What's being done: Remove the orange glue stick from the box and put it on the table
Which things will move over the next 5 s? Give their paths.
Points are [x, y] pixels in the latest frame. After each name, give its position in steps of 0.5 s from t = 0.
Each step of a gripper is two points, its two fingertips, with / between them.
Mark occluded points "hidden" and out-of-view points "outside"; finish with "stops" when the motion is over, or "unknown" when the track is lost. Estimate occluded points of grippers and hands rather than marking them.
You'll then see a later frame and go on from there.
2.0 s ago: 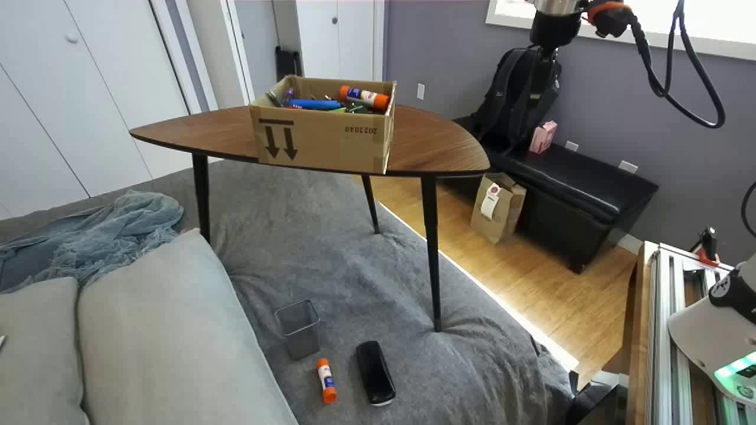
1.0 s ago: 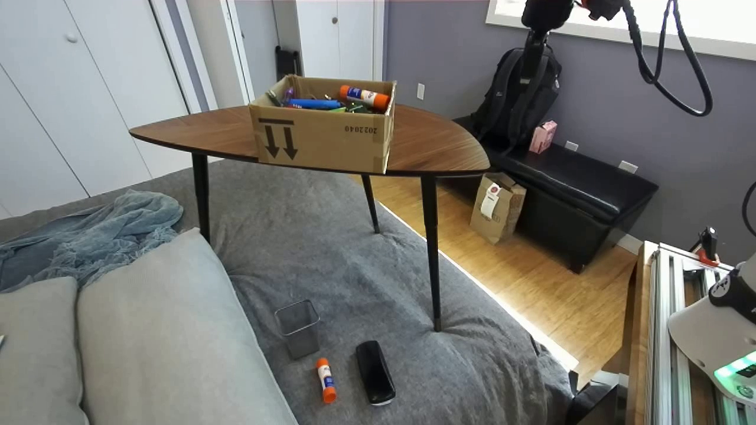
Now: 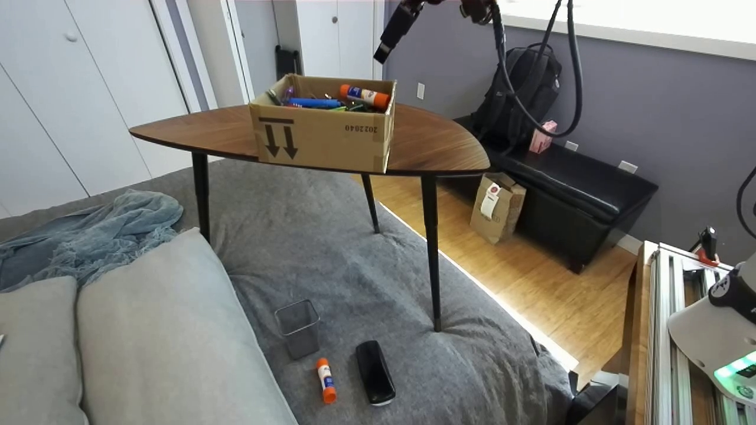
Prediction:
gripper: [392, 40]/[378, 59] [386, 45]/[371, 64] [378, 49]/[360, 61] [371, 73]/[352, 85] [370, 82]/[352, 91] [370, 87]/[352, 94] [371, 92]/[354, 96] [374, 95]/[358, 99] [373, 99]/[363, 102] [372, 94]/[364, 97] [384, 56]/[375, 59]

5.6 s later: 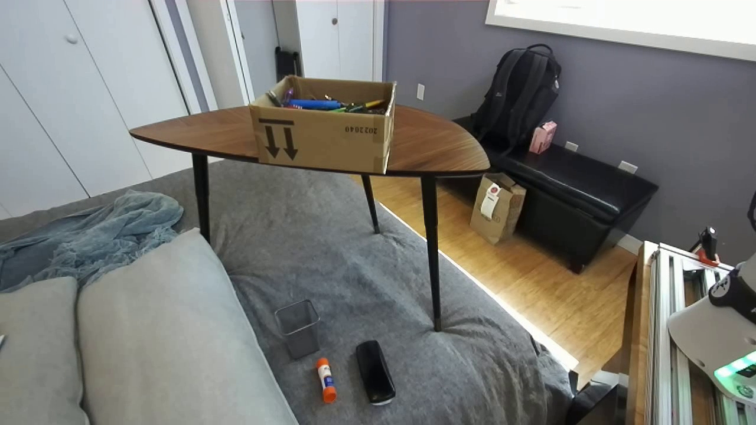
orange glue stick: hidden hidden hidden hidden hidden [467, 5] [467, 2] [471, 15] [459, 47] [446, 81] [433, 110]
gripper: outside outside outside outside outside [487, 7]/outside [486, 6]/outside [492, 13]/outside [473, 53]/[459, 43] [457, 90]/[443, 84] [440, 109]/[427, 105]

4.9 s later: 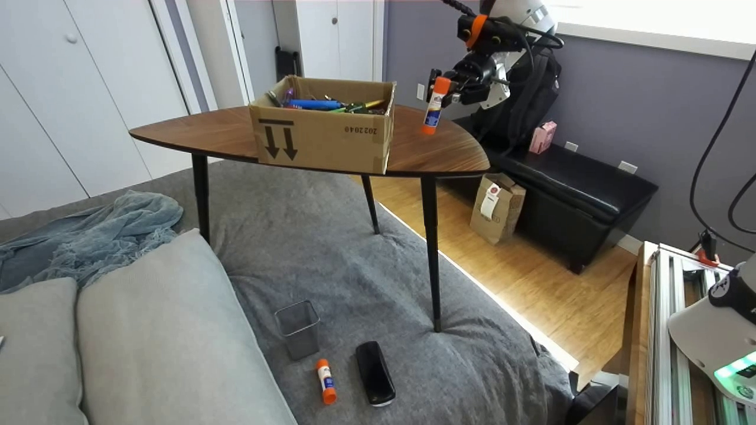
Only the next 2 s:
orange glue stick: [436, 106] [425, 118] stops
gripper: [444, 106]/[431, 101] [432, 118]/[420, 114] [435, 119]/[412, 113] [449, 116]/[410, 106] [475, 101]/[433, 97]

